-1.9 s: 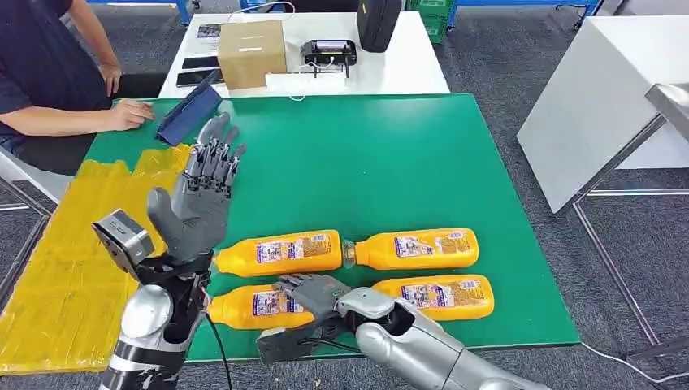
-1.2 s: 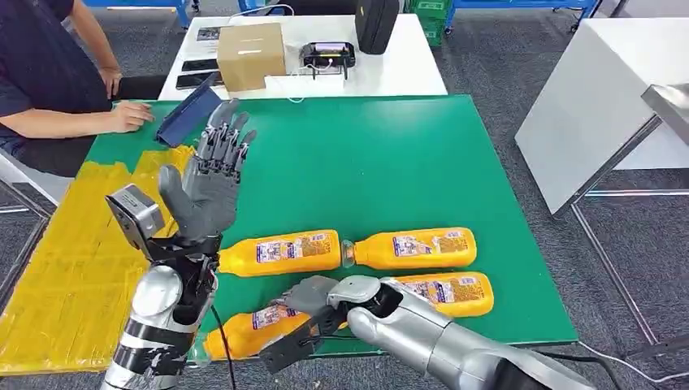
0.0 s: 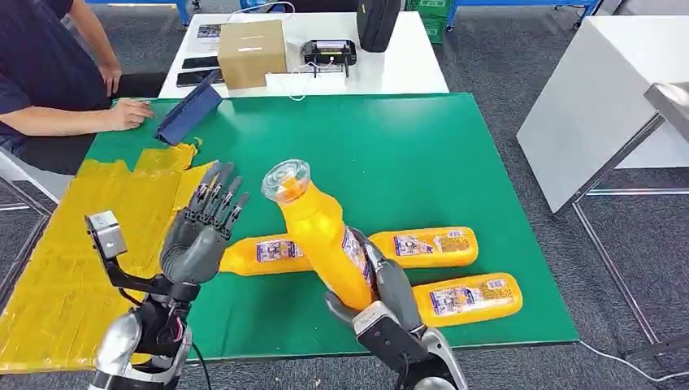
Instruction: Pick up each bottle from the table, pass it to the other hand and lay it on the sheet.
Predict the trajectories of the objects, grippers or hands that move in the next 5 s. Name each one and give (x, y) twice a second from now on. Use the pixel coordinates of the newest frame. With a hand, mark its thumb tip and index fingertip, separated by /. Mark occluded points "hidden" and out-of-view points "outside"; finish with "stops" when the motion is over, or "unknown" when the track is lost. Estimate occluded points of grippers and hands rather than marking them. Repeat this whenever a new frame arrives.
orange detergent bottle: (326, 239) (295, 250) (270, 260) (264, 261) (251, 247) (237, 232) (215, 231) (191, 232) (166, 233) (167, 232) (149, 222)
left robot hand: (207, 246)/(219, 163) (249, 262)/(245, 171) (261, 286)/(265, 182) (266, 293)/(272, 191) (265, 273)/(262, 194) (265, 253)/(252, 197) (248, 247)/(238, 198) (226, 245)/(223, 200) (205, 243)/(208, 201) (214, 238)/(229, 191) (230, 221)/(253, 175)
right robot hand: (327, 296)/(350, 229) (310, 308)/(320, 235) (290, 315)/(293, 242) (288, 314)/(289, 241) (299, 312)/(304, 236) (311, 310)/(319, 232) (323, 299)/(332, 224) (335, 287)/(345, 216) (347, 274)/(357, 208) (351, 237)/(360, 193) (338, 234)/(348, 194)
person's left hand in image: (144, 103)/(154, 114) (145, 104)/(153, 116) (145, 100)/(152, 113) (144, 100)/(151, 113) (145, 102)/(152, 114) (145, 103)/(153, 114) (146, 103)/(153, 114) (146, 103)/(154, 114) (146, 102)/(155, 113) (137, 118)/(142, 132) (110, 156)/(105, 180)

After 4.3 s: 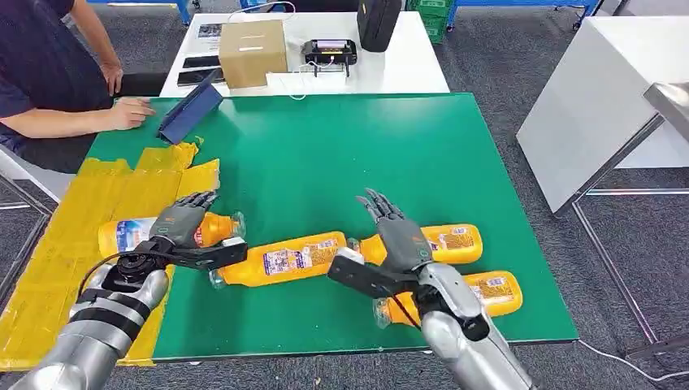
orange detergent bottle: (167, 234) (167, 229) (122, 212) (113, 166) (127, 116) (140, 118) stops
orange detergent bottle: (282, 260) (283, 254) (283, 254) (280, 257) (276, 261) (279, 253) (300, 185) (296, 165) (254, 179) (217, 199) (205, 206)
orange detergent bottle: (419, 247) (420, 246) (420, 246) (420, 246) (419, 246) (421, 245) (436, 243) stops
left robot hand: (207, 241)/(216, 194) (225, 234)/(249, 187) (238, 201)/(260, 156) (235, 182)/(263, 135) (222, 174)/(262, 124) (208, 174)/(243, 117) (169, 201)/(156, 111) (214, 208)/(198, 130) (246, 224)/(231, 142) (254, 236)/(243, 148) (241, 240)/(235, 160)
right robot hand: (352, 243)/(358, 197) (350, 228)/(362, 187) (321, 242)/(326, 204) (305, 261)/(307, 222) (298, 280)/(300, 240) (299, 279)/(306, 239) (318, 247)/(329, 197) (315, 240)/(335, 177) (292, 258)/(303, 187) (269, 275)/(266, 201) (281, 282)/(277, 205)
person's left hand in image: (146, 100)/(155, 111) (122, 145)/(122, 164) (92, 172)/(81, 205) (105, 162)/(101, 195) (137, 136)/(148, 160) (134, 129)/(144, 151) (145, 98)/(154, 106) stops
person's right hand in image: (111, 94)/(118, 90) (113, 94)/(121, 90) (111, 94)/(119, 90) (111, 93)/(119, 89) (113, 92)/(121, 88) (121, 94)/(131, 91) (146, 91)/(161, 88) (149, 90)/(166, 86) (150, 93)/(167, 92) (151, 95)/(167, 97) (151, 95)/(167, 97)

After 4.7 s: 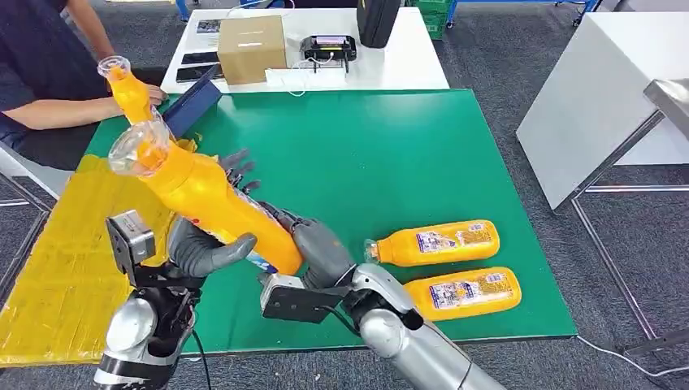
orange detergent bottle: (211, 201) (200, 208) (189, 215) (170, 233) (153, 256) (152, 263) (156, 259) (141, 245) (96, 227) (102, 184) (107, 141)
left robot hand: (253, 238)/(243, 151) (233, 241)/(229, 167) (213, 243)/(216, 182) (185, 256)/(194, 206) (172, 275)/(178, 224) (178, 279)/(178, 226) (189, 266)/(183, 219) (195, 247)/(190, 197) (199, 229)/(199, 178) (204, 224)/(206, 172) (209, 220)/(214, 166)
right robot hand: (264, 277)/(256, 203) (293, 285)/(290, 207) (322, 293)/(324, 212) (366, 296)/(375, 211) (432, 299)/(437, 216) (477, 312)/(474, 233) (494, 335)/(494, 257) (495, 336)/(496, 270) (482, 322)/(490, 271) (465, 325)/(472, 275) (447, 329)/(455, 278)
person's left hand in image: (145, 95)/(156, 105) (145, 95)/(156, 105) (145, 95)/(156, 105) (145, 95)/(156, 105) (145, 96)/(155, 107) (136, 104)/(143, 115) (107, 149)/(104, 162) (111, 223)/(86, 250) (66, 203)/(43, 235) (70, 162)/(67, 190) (75, 121)/(91, 145)
person's right hand in image: (151, 95)/(167, 97) (151, 95)/(167, 97) (151, 95)/(167, 98) (151, 95)/(167, 98) (150, 95)/(166, 98) (143, 93)/(157, 95) (114, 87)/(124, 84) (114, 87)/(122, 84) (112, 87)/(121, 84) (115, 88)/(124, 85) (117, 88)/(127, 86)

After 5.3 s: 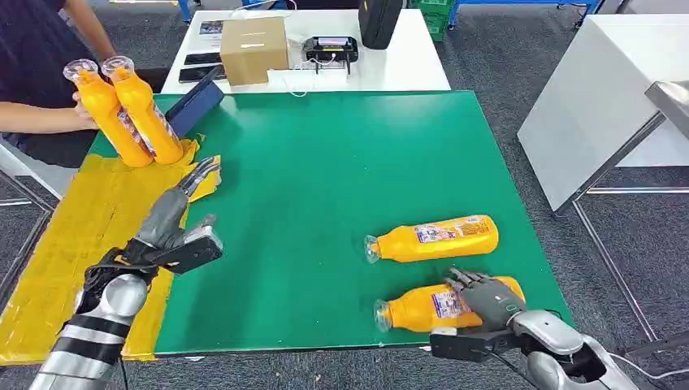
orange detergent bottle: (453, 305) (455, 325) (428, 275) (397, 237) (353, 249) (328, 259) (310, 281) (304, 306) (323, 296) (343, 286) (357, 261)
left robot hand: (212, 218)/(219, 163) (234, 203)/(239, 149) (219, 238)/(234, 172) (213, 275)/(237, 191) (244, 314)/(267, 196) (266, 334)/(280, 203) (267, 327)/(286, 209) (269, 311)/(288, 212) (265, 302)/(271, 200) (261, 293)/(255, 188) (265, 292)/(252, 182)
right robot hand: (437, 331)/(445, 280) (447, 351)/(444, 303) (415, 310)/(440, 267) (382, 280)/(427, 240) (348, 294)/(382, 242) (332, 304)/(353, 243) (324, 320)/(327, 259) (324, 336)/(311, 276) (336, 329)/(330, 261) (349, 323)/(348, 245) (355, 297)/(367, 224)
person's left hand in image: (78, 96)/(105, 119) (124, 103)/(138, 113) stops
person's right hand in image: (118, 88)/(129, 86) (149, 90)/(166, 85) (148, 95)/(163, 94) (147, 98)/(161, 101) stops

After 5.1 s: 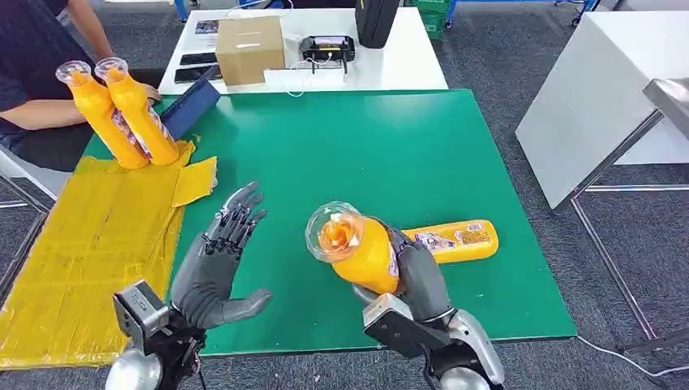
orange detergent bottle: (358, 251) (336, 243) (289, 262) (284, 264) (279, 266) (265, 261) (216, 227) (178, 204) (155, 227) (156, 243) (156, 246)
left robot hand: (268, 294)/(255, 183) (278, 294)/(263, 179) (277, 291)/(269, 175) (274, 285)/(266, 201) (272, 279)/(262, 227) (264, 272)/(257, 243) (235, 259)/(243, 220) (213, 247)/(235, 203) (199, 253)/(214, 217) (209, 262)/(216, 235) (220, 255)/(236, 216)
right robot hand: (354, 287)/(371, 218) (339, 281)/(352, 215) (312, 295)/(301, 231) (307, 298)/(296, 232) (302, 300)/(290, 233) (309, 297)/(298, 230) (361, 276)/(362, 214) (418, 248)/(428, 196) (438, 242)/(451, 197) (440, 249)/(454, 200) (443, 259)/(451, 217)
person's left hand in image: (121, 101)/(135, 111) (121, 101)/(135, 111) (121, 101)/(135, 111) (121, 101)/(135, 111) (121, 101)/(135, 111) (121, 101)/(135, 111) (121, 101)/(135, 111) (121, 101)/(135, 111) (113, 101)/(126, 111) (21, 161)/(18, 179) (54, 178)/(49, 199)
person's right hand in image: (146, 96)/(160, 99) (146, 96)/(160, 99) (146, 96)/(160, 99) (146, 96)/(160, 99) (146, 96)/(160, 99) (146, 96)/(160, 99) (146, 96)/(160, 99) (148, 96)/(163, 99) (121, 89)/(132, 90) (113, 88)/(123, 86) (113, 88)/(123, 86)

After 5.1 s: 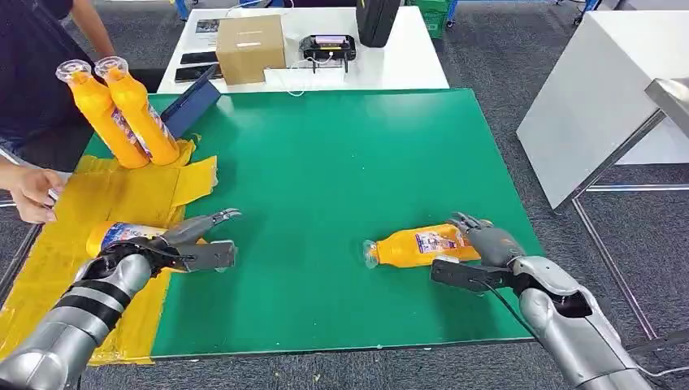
orange detergent bottle: (156, 247) (159, 247) (15, 213) (40, 130) (66, 119) (74, 118) stops
orange detergent bottle: (434, 245) (434, 245) (435, 243) (434, 259) (432, 258) (396, 230) (353, 222) (315, 226) (274, 245) (256, 252) (254, 254)
left robot hand: (223, 253)/(240, 212) (213, 235)/(244, 183) (211, 221)/(243, 179) (219, 204)/(257, 165) (221, 199)/(261, 161) (207, 225)/(242, 172) (223, 250)/(248, 179) (254, 269)/(267, 180) (259, 270)/(270, 178) (256, 277)/(269, 188) (262, 281)/(258, 214)
right robot hand: (444, 261)/(450, 220) (455, 263)/(466, 217) (458, 266)/(465, 218) (454, 277)/(454, 229) (450, 277)/(454, 234) (410, 276)/(425, 228) (374, 280)/(388, 224) (347, 286)/(355, 223) (323, 290)/(314, 227) (309, 294)/(293, 231) (307, 296)/(285, 232)
person's left hand in image: (60, 182)/(55, 203) (128, 219)/(104, 247) (13, 191)/(3, 224) (45, 141)/(63, 172) (65, 139)/(78, 166) (84, 127)/(96, 143) (90, 118)/(104, 131) stops

